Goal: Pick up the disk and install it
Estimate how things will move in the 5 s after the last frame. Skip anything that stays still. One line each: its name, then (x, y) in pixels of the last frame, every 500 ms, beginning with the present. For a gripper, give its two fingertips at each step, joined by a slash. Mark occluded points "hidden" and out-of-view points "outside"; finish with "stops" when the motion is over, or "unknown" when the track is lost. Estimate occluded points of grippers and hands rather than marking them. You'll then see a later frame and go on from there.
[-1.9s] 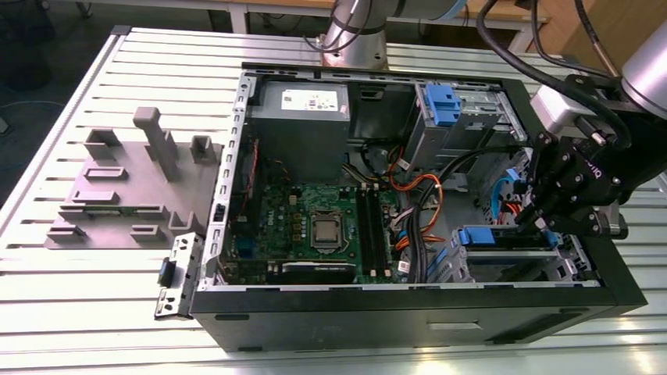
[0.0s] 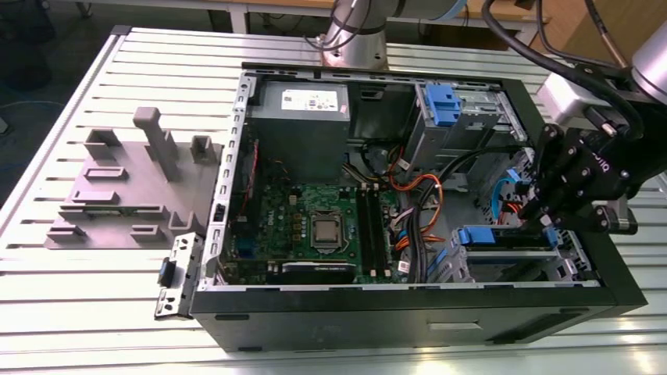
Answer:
black robot gripper: (519, 217)/(524, 226) (519, 216)/(524, 226) (520, 216)/(524, 226) (520, 216)/(524, 226) (520, 215)/(524, 226) (521, 214)/(525, 224) (521, 213)/(526, 222) (522, 212)/(526, 220) (521, 209)/(525, 218) (519, 206)/(523, 215) (521, 199)/(525, 207)

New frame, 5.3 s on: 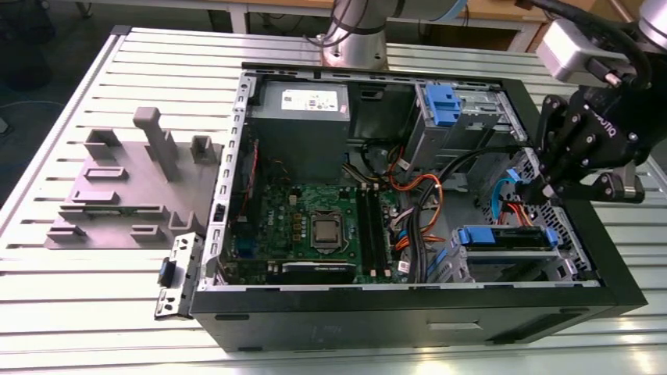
black robot gripper: (522, 194)/(526, 202) (520, 187)/(524, 196) (519, 182)/(523, 190) (517, 178)/(522, 186) (516, 172)/(520, 180) (515, 172)/(519, 180) (514, 173)/(518, 181) (514, 175)/(518, 183) (513, 176)/(519, 186) stops

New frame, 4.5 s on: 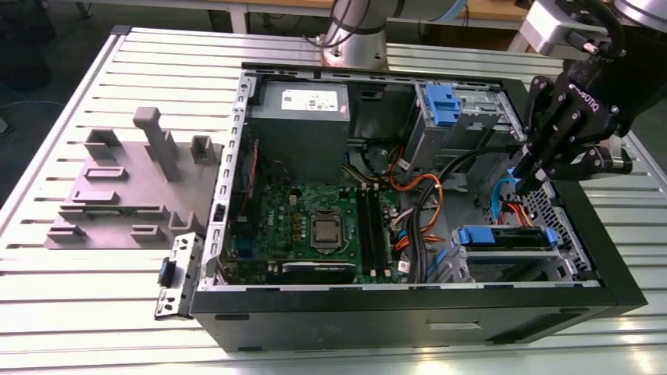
black robot gripper: (513, 176)/(520, 187) (513, 179)/(519, 190) (513, 182)/(519, 192) (514, 185)/(518, 194) (513, 188)/(517, 197) (512, 191)/(516, 199) (510, 193)/(515, 202) (509, 196)/(513, 205) (508, 199)/(512, 207) (507, 202)/(511, 210) (506, 205)/(510, 214)

